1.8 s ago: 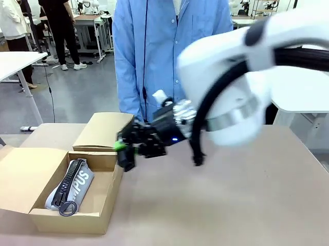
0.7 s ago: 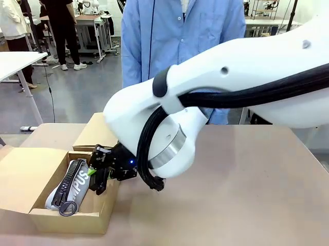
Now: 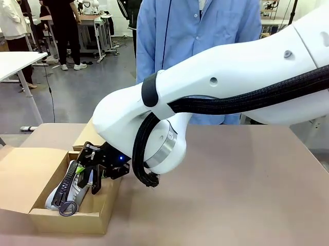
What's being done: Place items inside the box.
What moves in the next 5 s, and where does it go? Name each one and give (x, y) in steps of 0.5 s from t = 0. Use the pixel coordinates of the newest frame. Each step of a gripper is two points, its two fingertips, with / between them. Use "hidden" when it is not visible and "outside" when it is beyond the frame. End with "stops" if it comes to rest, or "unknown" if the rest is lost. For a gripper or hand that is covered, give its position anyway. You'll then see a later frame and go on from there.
black stapler: (90, 179) (93, 190) (96, 200) stops
robot's right gripper: (99, 181)/(78, 170) (102, 181)/(76, 168) (105, 175)/(80, 159) (190, 174)/(184, 147) (264, 174)/(277, 148) (268, 179)/(283, 154) stops

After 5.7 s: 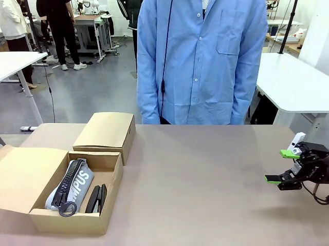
black stapler: (96, 200) (96, 200) (96, 200) (96, 200) (97, 200) (101, 200) (104, 200) (104, 200) (104, 200) hidden hidden
cardboard box with hinged lid: (64, 189) (64, 189) (64, 189) (64, 189) (64, 188) (66, 185) (67, 181) (74, 181) (84, 187) (85, 191) (85, 190)
gray zippered pencil case: (70, 187) (70, 187) (70, 187) (70, 187) (71, 187) (75, 187) (78, 188) stops
robot's left gripper: outside outside outside outside outside/(6, 179) (11, 189)/(25, 169) (14, 162)/(26, 141) (38, 152)/(50, 131) (83, 159)/(92, 139) (102, 182)/(111, 161) (99, 173)/(107, 152)

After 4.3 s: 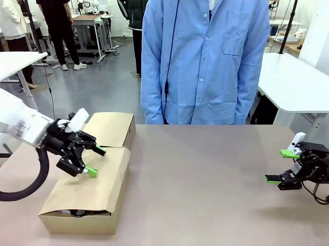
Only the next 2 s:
robot's left gripper: (98, 174)/(106, 154) (102, 181)/(111, 160) (75, 150)/(84, 132) (13, 131)/(15, 134) outside

